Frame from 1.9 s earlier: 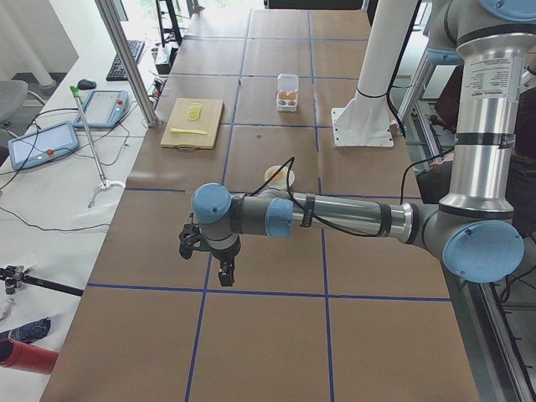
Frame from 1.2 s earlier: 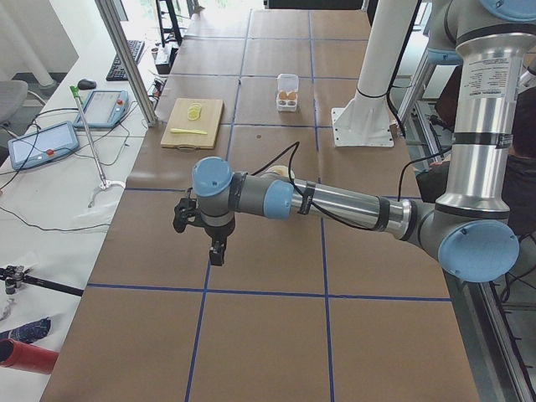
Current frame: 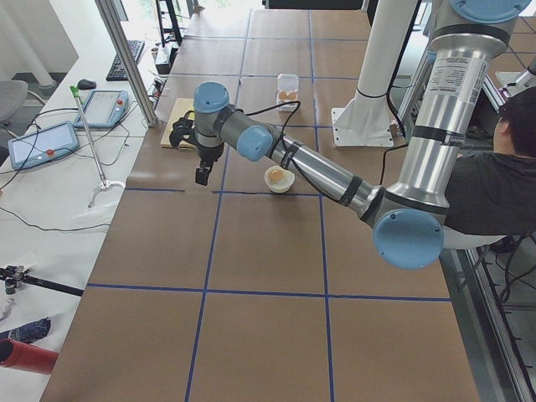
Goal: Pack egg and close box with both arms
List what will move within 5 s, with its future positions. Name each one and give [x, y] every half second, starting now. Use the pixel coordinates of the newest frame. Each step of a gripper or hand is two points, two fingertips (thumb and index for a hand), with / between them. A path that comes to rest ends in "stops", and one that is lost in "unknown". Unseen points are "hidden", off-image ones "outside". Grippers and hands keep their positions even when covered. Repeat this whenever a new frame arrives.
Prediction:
robot's left gripper: [205, 183]/[215, 162] [242, 171]/[244, 151] [268, 172]/[264, 155] [276, 181]/[270, 166] [279, 184]/[273, 169] [281, 184]/[276, 170] [282, 185]/[277, 172] [282, 185]/[277, 172] [282, 188]/[277, 175] stops

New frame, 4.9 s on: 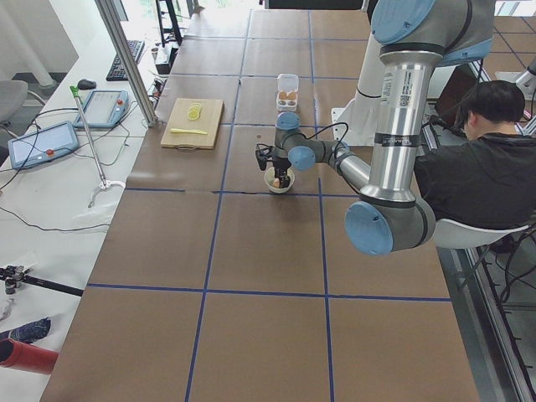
brown egg: [277, 183] [277, 179] [277, 176] [276, 166] [272, 138] [269, 110] [270, 97] [275, 94] [279, 92] [281, 94] [281, 98]
robot's left gripper: [281, 190]/[277, 178] [281, 189]/[278, 179] [281, 185]/[278, 177] [283, 177]/[280, 169] [272, 152]/[270, 144] [267, 113]/[266, 104] [269, 100]/[270, 90] [276, 100]/[278, 92] [280, 98]/[282, 90] [279, 98]/[282, 89] [277, 97]/[282, 80]

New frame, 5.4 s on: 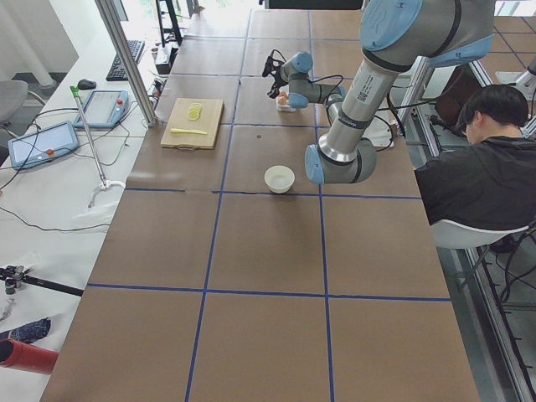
robot's left gripper: [269, 95]/[275, 78] [259, 97]/[265, 82] [240, 104]/[249, 90] [223, 100]/[232, 87] [218, 95]/[228, 82] [218, 93]/[227, 79] [218, 105]/[227, 90] [212, 141]/[225, 127] [201, 198]/[219, 182] [203, 244]/[221, 223] [207, 271]/[223, 246]
robot's right gripper: [262, 6]/[263, 2] [261, 20]/[263, 16] [267, 42]/[269, 40] [283, 59]/[283, 59] [290, 74]/[290, 74] [291, 91]/[291, 91] [291, 100]/[291, 100] [287, 99]/[289, 97] [270, 86]/[273, 80] [255, 55]/[255, 46] [255, 21]/[252, 13]

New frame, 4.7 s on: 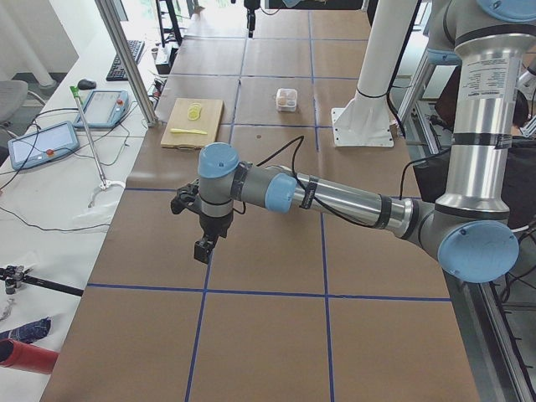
person's hand: outside outside [457, 125]/[460, 118] [460, 128]/[462, 121] [462, 131]/[464, 124] [465, 134]/[466, 126] [465, 133]/[465, 126] [465, 134]/[465, 127] [465, 133]/[465, 126] [463, 129]/[462, 124] [463, 124]/[462, 118]
robot's left gripper: [206, 262]/[222, 239] [203, 267]/[219, 242] [204, 273]/[220, 248] [217, 294]/[231, 267] [230, 297]/[243, 269] [234, 295]/[245, 267] [233, 295]/[244, 266] [233, 294]/[244, 266] [233, 294]/[243, 265] stops
robot's right gripper: [251, 38]/[250, 29] [261, 9]/[258, 2] [268, 3]/outside [273, 6]/[273, 0] stops

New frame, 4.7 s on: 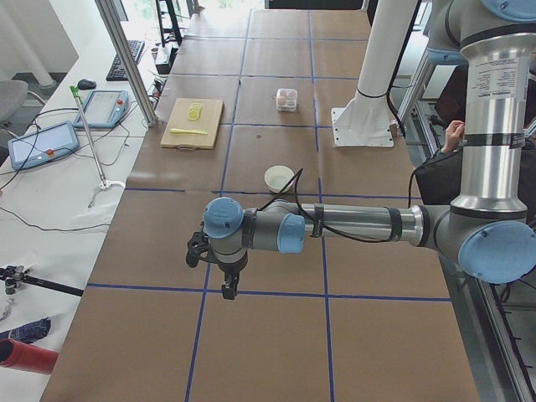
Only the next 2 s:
person's hand: [462, 127]/[461, 122] [464, 122]/[463, 113] [465, 117]/[464, 107] [465, 126]/[466, 118] [466, 133]/[467, 126]

